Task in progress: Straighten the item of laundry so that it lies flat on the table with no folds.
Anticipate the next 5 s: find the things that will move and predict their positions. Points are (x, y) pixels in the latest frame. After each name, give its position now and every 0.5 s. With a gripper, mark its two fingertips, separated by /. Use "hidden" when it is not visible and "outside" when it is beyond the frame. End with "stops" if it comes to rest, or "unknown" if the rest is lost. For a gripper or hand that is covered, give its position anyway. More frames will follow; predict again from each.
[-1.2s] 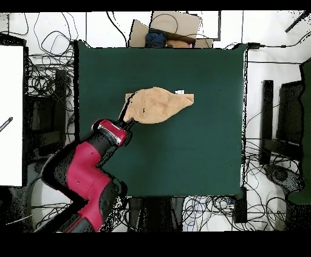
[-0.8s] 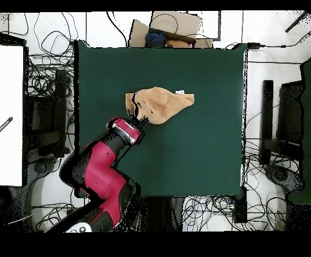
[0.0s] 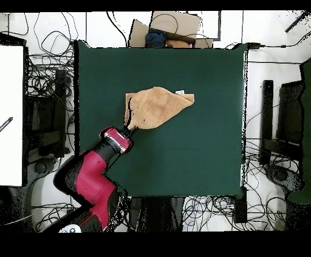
tan towel: (154, 107) (153, 107) (153, 108) (152, 109) (151, 111) (151, 112) (151, 113) (150, 113) (150, 112) (148, 110) (145, 110)
gripper: (133, 125)/(133, 125) (129, 127)/(129, 127) (127, 127)/(127, 127) (124, 131)/(124, 131) (125, 138)/(125, 138) (129, 145)/(129, 145) (126, 144)/(126, 144) (124, 142)/(128, 143) (122, 137)/(126, 137) (108, 124)/(112, 124) (102, 113)/(106, 113)

